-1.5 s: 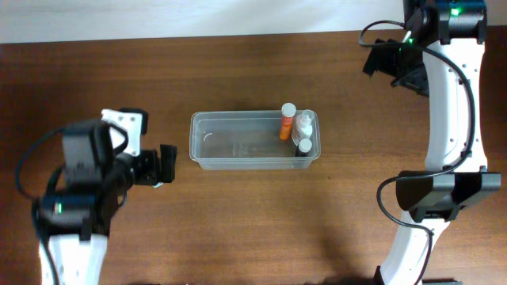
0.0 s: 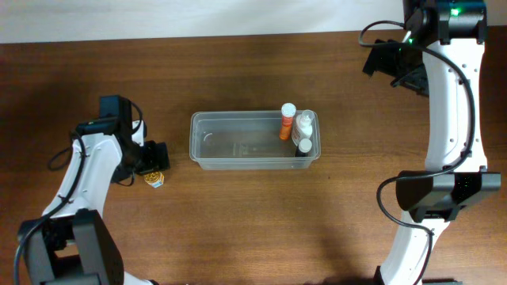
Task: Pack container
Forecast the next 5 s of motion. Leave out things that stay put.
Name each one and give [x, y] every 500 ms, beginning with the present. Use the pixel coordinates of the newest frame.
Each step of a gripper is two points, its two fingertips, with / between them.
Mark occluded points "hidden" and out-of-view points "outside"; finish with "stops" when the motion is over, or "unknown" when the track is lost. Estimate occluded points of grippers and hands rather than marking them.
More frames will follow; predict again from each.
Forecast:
small jar with gold lid: [154, 179] [154, 182] [153, 185] [151, 150] hidden [251, 138] [256, 143] [254, 144] [252, 145] [253, 145] [256, 140]
robot's left gripper: [132, 175]/[166, 166] [141, 179]/[166, 173] [148, 181]/[160, 179] [151, 135]/[166, 134] [225, 112]/[239, 116] [249, 134]/[262, 138] [251, 138]/[265, 139] [250, 139]/[264, 140] [248, 141]/[259, 149] [249, 140]/[262, 144] [251, 134]/[265, 133]

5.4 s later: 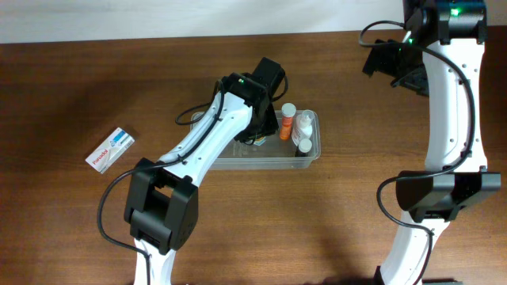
small jar with gold lid: [258, 138] [261, 135] [265, 137] hidden hidden hidden hidden hidden hidden hidden [289, 153]
clear plastic container: [254, 140] [254, 140] [254, 140] [254, 141] [255, 146] [256, 151] [257, 155] [265, 158] [272, 159] stops
dark bottle with white cap: [303, 149] [303, 149] [303, 149] [304, 149] [304, 151] [305, 154] [306, 155] [309, 150] [314, 142] stops
robot's left gripper: [252, 135]/[265, 132] [254, 132]/[268, 128] [259, 138]/[271, 130] [274, 155]/[282, 143] [275, 157]/[279, 144] [277, 158]/[280, 145] [275, 162]/[279, 150] [272, 172]/[282, 140] [271, 175]/[280, 144] [262, 170]/[281, 143] [254, 156]/[284, 138]

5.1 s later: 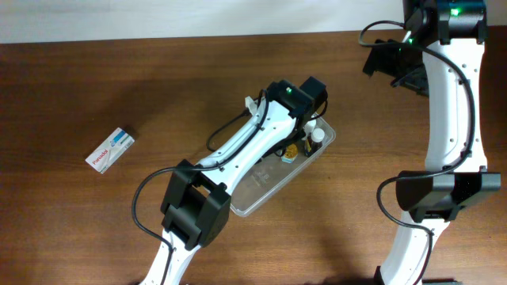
small jar with gold lid: [289, 153] [289, 153] [289, 153] hidden [289, 153] [287, 151] [282, 148] [276, 143] stops
clear plastic container: [271, 159] [271, 159] [271, 159] [271, 159] [271, 159] [268, 155] [262, 148] [256, 139] [253, 135] stops
dark bottle with white cap: [314, 142] [314, 142] [314, 142] [314, 142] [314, 142] [312, 142] [308, 142] [303, 141] stops
robot's left gripper: [251, 156]/[282, 139] [247, 150]/[281, 133] [281, 162]/[289, 156] [274, 172]/[276, 169] [259, 229]/[262, 225] [256, 220]/[257, 217] [239, 202]/[240, 199] [226, 179]/[226, 176] [204, 181]/[205, 175] [146, 207]/[143, 163] [119, 207]/[135, 166]

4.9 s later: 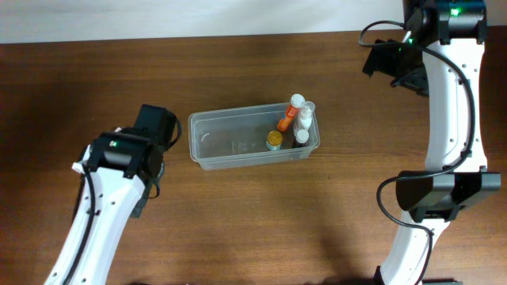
white Panadol box: [110, 150] [110, 150] [110, 150] [110, 150] [110, 150] [107, 150] [112, 155] [134, 140] [160, 120] [185, 100] [203, 111]
robot's left gripper: [122, 205]/[137, 164] [95, 168]/[122, 134] [77, 170]/[100, 138] [86, 123]/[122, 109] [99, 131]/[136, 130] [104, 143]/[139, 145] [101, 151]/[127, 148] [111, 169]/[131, 160] [118, 167]/[129, 161] [161, 101]/[174, 101] [233, 111]/[241, 124]

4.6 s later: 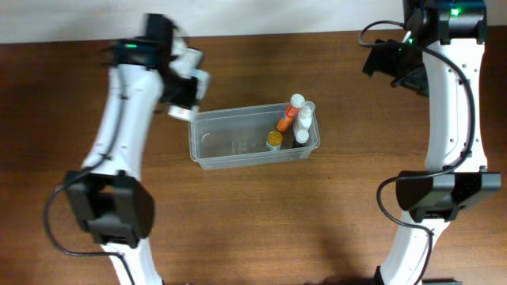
white Panadol box: [190, 96] [207, 115] [223, 133] [230, 141] stops
robot's left gripper: [179, 98]/[193, 101] [229, 109]/[237, 123] [216, 101]/[232, 134] [193, 84]/[228, 113] [166, 128]/[208, 148] [167, 98]/[212, 111] [154, 165]/[196, 174] [141, 183]/[182, 187] [135, 179]/[178, 183] stops
robot's right gripper: [372, 74]/[412, 90] [372, 74]/[412, 90] [372, 74]/[412, 90] [372, 74]/[412, 90] [372, 74]/[412, 90] [371, 74]/[412, 90] [371, 74]/[412, 90] [371, 74]/[412, 90] [371, 74]/[412, 90] [372, 74]/[412, 90] [334, 73]/[383, 83]

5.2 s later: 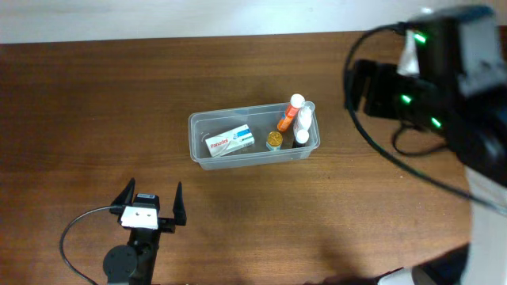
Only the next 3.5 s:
robot's right gripper: [347, 80]/[400, 88] [418, 101]/[471, 113] [389, 139]/[427, 139] [373, 161]/[417, 158] [353, 171]/[393, 168] stops

